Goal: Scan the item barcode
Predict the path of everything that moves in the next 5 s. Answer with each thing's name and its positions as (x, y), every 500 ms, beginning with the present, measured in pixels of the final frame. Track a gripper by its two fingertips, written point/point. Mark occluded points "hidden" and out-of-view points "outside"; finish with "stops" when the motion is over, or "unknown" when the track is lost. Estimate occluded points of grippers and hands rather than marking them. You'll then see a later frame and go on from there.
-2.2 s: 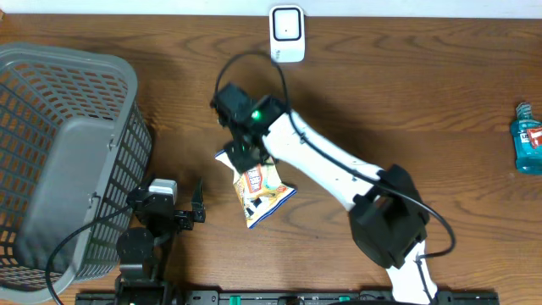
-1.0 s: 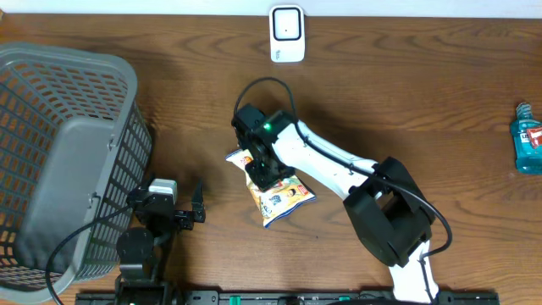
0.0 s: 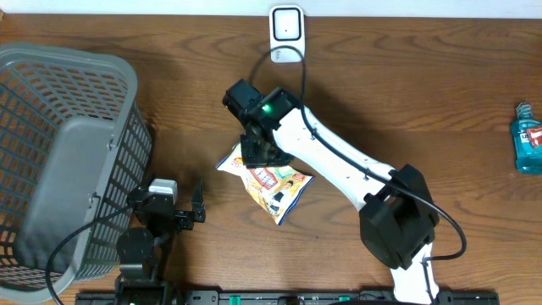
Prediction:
yellow and white snack bag: (265, 179) (264, 177) (262, 176) (263, 177) (265, 176) (267, 175) (270, 175) (274, 179) (277, 184) (280, 186) (281, 173)
robot's right gripper: (254, 163)/(271, 162) (254, 166)/(269, 174) (253, 163)/(289, 176) (250, 151)/(275, 163) (235, 166)/(270, 183) (244, 178)/(282, 172) (260, 209)/(282, 177) (280, 194)/(291, 174) (291, 212)/(291, 211) (288, 203)/(288, 203) (283, 198)/(283, 198)

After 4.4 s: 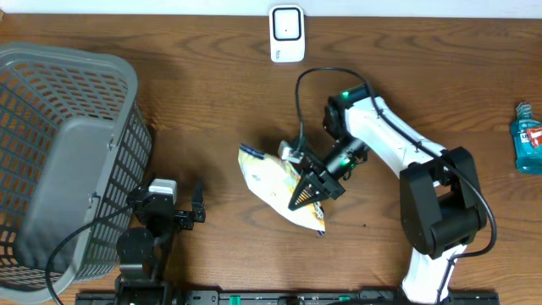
yellow and white snack bag: (280, 188) (281, 176) (284, 163) (306, 144) (309, 131) (323, 120) (335, 78) (330, 43) (335, 54) (412, 70) (495, 95)
robot's right gripper: (290, 207)/(289, 207) (284, 199)/(284, 199) (289, 182)/(289, 182) (312, 173)/(312, 173) (310, 149)/(310, 148) (330, 132)/(331, 131) (336, 81)/(336, 81) (327, 43)/(327, 42) (328, 59)/(329, 59) (434, 69)/(434, 69) (480, 99)/(520, 112)

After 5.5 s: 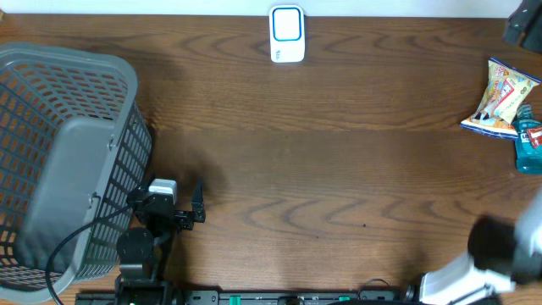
robot's right gripper: (517, 16)/outside outside outside (479, 164)/outside (434, 158)/(488, 163) (424, 167)/(466, 180) stops

